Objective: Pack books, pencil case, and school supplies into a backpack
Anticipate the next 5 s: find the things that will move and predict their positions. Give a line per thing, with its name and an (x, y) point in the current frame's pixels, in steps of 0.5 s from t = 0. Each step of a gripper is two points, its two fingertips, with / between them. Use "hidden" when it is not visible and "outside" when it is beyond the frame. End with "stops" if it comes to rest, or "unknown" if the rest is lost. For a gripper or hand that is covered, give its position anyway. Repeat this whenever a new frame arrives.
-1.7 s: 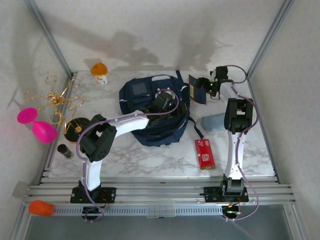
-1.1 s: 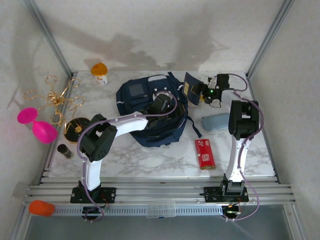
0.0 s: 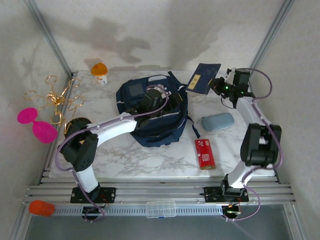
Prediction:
dark blue book with yellow label: (203, 79) (198, 81) (192, 84) (187, 88) (182, 93) (177, 98) (180, 99) (184, 99) (187, 100) (199, 101) (212, 104)
left gripper: (181, 97)/(179, 102) (183, 95)/(182, 100) (184, 93)/(184, 97) (183, 93)/(183, 97) (177, 97)/(177, 100) (171, 100)/(170, 102) (173, 101)/(172, 103) (176, 101)/(176, 103) (179, 101)/(178, 103) (180, 109)/(178, 114) (180, 121)/(174, 129)
right gripper: (209, 83)/(210, 86) (202, 87)/(204, 91) (196, 91)/(197, 95) (192, 94)/(194, 99) (191, 95)/(196, 103) (190, 97)/(198, 107) (193, 97)/(199, 105) (197, 97)/(199, 103) (199, 99)/(200, 102) (211, 101)/(212, 104) (222, 106)/(223, 108)

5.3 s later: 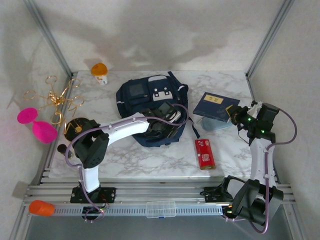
dark blue book with yellow label: (217, 107) (211, 110) (196, 118) (180, 110) (175, 106) (172, 109) hidden hidden hidden hidden hidden
navy blue backpack: (153, 110) (156, 110) (163, 110) (163, 110) (163, 110) (163, 110) (162, 109) (163, 109) (163, 109) (163, 109) (161, 107)
left gripper: (179, 129)/(170, 137) (179, 117)/(174, 123) (190, 92)/(188, 95) (190, 90)/(189, 93) (190, 89)/(189, 92) (190, 89)/(189, 91) (189, 87)/(188, 90) (181, 99)/(180, 104) (147, 114)/(144, 119) (141, 120)/(139, 127) (142, 120)/(141, 123)
right gripper: (226, 109)/(226, 112) (220, 112)/(221, 114) (206, 118)/(207, 121) (184, 112)/(185, 114) (178, 108)/(178, 111) (173, 116)/(175, 122) (170, 118)/(174, 125) (188, 122)/(191, 128) (180, 134)/(183, 138) (179, 135)/(182, 139) (181, 126)/(182, 129)

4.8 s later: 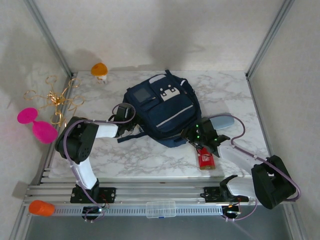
navy blue backpack: (163, 109) (159, 104) (154, 106) (157, 105) (157, 105) (157, 104) (157, 104) (156, 105) (156, 105) (158, 105) (162, 104)
light blue pencil case: (218, 122) (221, 116) hidden (221, 116) stops
left gripper: (141, 121)/(139, 124) (143, 119)/(142, 121) (149, 127)/(149, 130) (151, 127)/(150, 130) (151, 127)/(150, 130) (150, 126)/(150, 128) (149, 124)/(148, 127) (144, 121)/(144, 124) (140, 118)/(139, 121) (140, 117)/(138, 121) (146, 118)/(142, 127)
right gripper: (181, 134)/(182, 137) (181, 115)/(182, 117) (186, 106)/(187, 111) (157, 135)/(158, 143) (149, 130)/(150, 139) (147, 130)/(149, 135) (150, 131)/(151, 136) (155, 134)/(156, 139) (159, 138)/(160, 141) (160, 138)/(161, 142) (157, 135)/(158, 139)

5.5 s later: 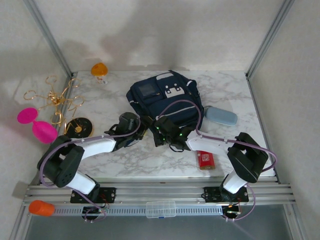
navy blue backpack: (166, 103) (164, 103) (163, 103) (163, 103) (162, 102) (160, 102) (158, 103) (158, 104) (156, 107) stops
left gripper: (153, 119)/(146, 132) (146, 115)/(143, 121) (143, 108)/(139, 119) (150, 117)/(147, 130) (147, 122)/(146, 128) (150, 121)/(147, 131) (155, 121)/(151, 134) (156, 126)/(155, 132) (143, 127)/(140, 134) (140, 122)/(134, 133) (143, 122)/(139, 131)
right gripper: (153, 132)/(154, 136) (161, 132)/(162, 136) (156, 131)/(157, 135) (151, 130)/(152, 134) (153, 130)/(154, 134) (157, 129)/(158, 133) (160, 129)/(160, 133) (165, 127)/(166, 131) (179, 118)/(180, 122) (179, 119)/(181, 124) (175, 110)/(179, 116)

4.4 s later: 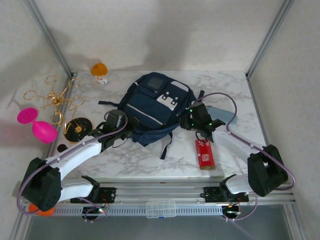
left gripper: (139, 121)/(133, 133) (143, 122)/(138, 131) (146, 123)/(143, 129) (145, 122)/(143, 127) (140, 113)/(138, 117) (147, 111)/(145, 116) (163, 115)/(159, 121) (166, 121)/(163, 127) (153, 122)/(150, 128) (148, 124)/(146, 129) (147, 125)/(145, 129)
right gripper: (179, 121)/(182, 125) (176, 112)/(179, 118) (172, 104)/(176, 110) (173, 102)/(177, 107) (175, 102)/(178, 106) (173, 102)/(177, 107) (167, 101)/(173, 109) (169, 103)/(173, 109) (163, 112)/(167, 117) stops

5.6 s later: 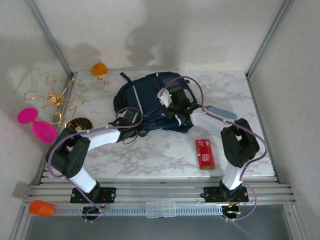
left gripper: (145, 127)/(144, 130) (146, 125)/(145, 128) (148, 123)/(147, 126) (150, 121)/(148, 125) (150, 121)/(149, 124) (153, 119)/(151, 123) (160, 119)/(157, 124) (167, 120)/(165, 125) stops
right gripper: (163, 113)/(166, 116) (161, 113)/(164, 116) (159, 112)/(162, 116) (157, 112)/(160, 116) (157, 114)/(160, 118) (159, 112)/(162, 116) (160, 109)/(163, 113) (161, 106)/(164, 111) (162, 106)/(165, 111) stops

